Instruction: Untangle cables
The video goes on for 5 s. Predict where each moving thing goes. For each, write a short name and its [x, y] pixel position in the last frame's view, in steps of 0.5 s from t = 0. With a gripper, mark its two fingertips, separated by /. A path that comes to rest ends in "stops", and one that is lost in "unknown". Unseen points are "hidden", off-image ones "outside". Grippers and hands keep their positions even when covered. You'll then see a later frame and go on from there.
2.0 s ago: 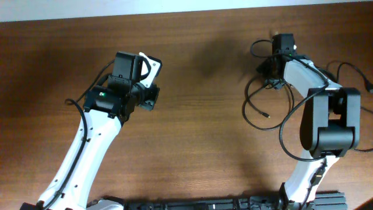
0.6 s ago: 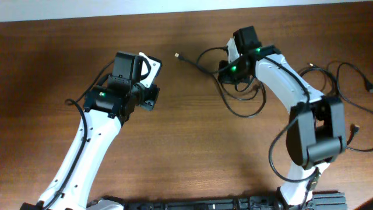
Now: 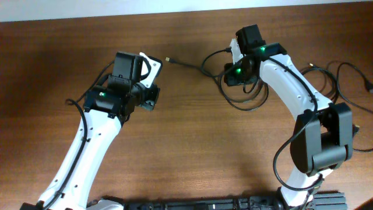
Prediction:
black USB cable: [232, 86] [232, 87] [232, 87] [232, 88] [233, 89] [259, 63] [307, 66] [329, 75] [322, 73] [317, 71] [317, 70]
robot's right gripper: [225, 80]/[234, 79] [217, 77]/[231, 73] [211, 85]/[223, 79] [220, 92]/[222, 91] [224, 92]/[224, 92] [262, 26]/[262, 26] [372, 33]/outside [352, 44]/[353, 45] [304, 60]/[318, 71] [276, 62]/[293, 69] [232, 71]/[251, 71]

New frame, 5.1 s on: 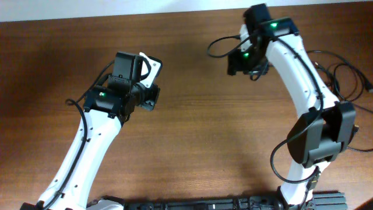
robot's left gripper: [148, 88]/[153, 90] [149, 89]/[151, 90] [147, 85]/[147, 85] [126, 86]/[126, 86] [125, 89]/[128, 90] [125, 90]/[128, 90] [126, 90]/[127, 90] [125, 89]/[125, 89] [100, 106]/[125, 108] [91, 108]/[128, 110] [92, 108]/[128, 111]
robot's right gripper: [229, 72]/[247, 72] [213, 83]/[231, 80] [227, 79]/[241, 77] [253, 76]/[269, 77] [259, 70]/[274, 71] [266, 87]/[281, 88] [286, 107]/[303, 108] [283, 113]/[320, 115] [282, 113]/[319, 116] [282, 113]/[319, 116] [282, 94]/[319, 96]

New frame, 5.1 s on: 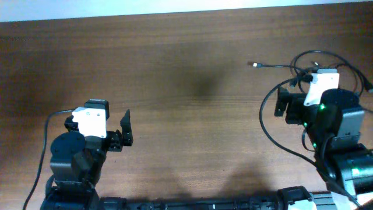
robot's right gripper: [280, 89]/[318, 88] [279, 95]/[316, 94] [281, 111]/[317, 110] [274, 108]/[308, 106] [263, 115]/[295, 112] [261, 116]/[292, 112] stops

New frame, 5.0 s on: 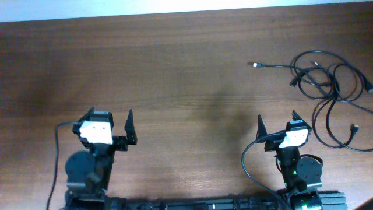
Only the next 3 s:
robot's left gripper: [95, 108]/[130, 110] [95, 113]/[130, 114] [95, 115]/[130, 116] [108, 120]/[140, 125] stops

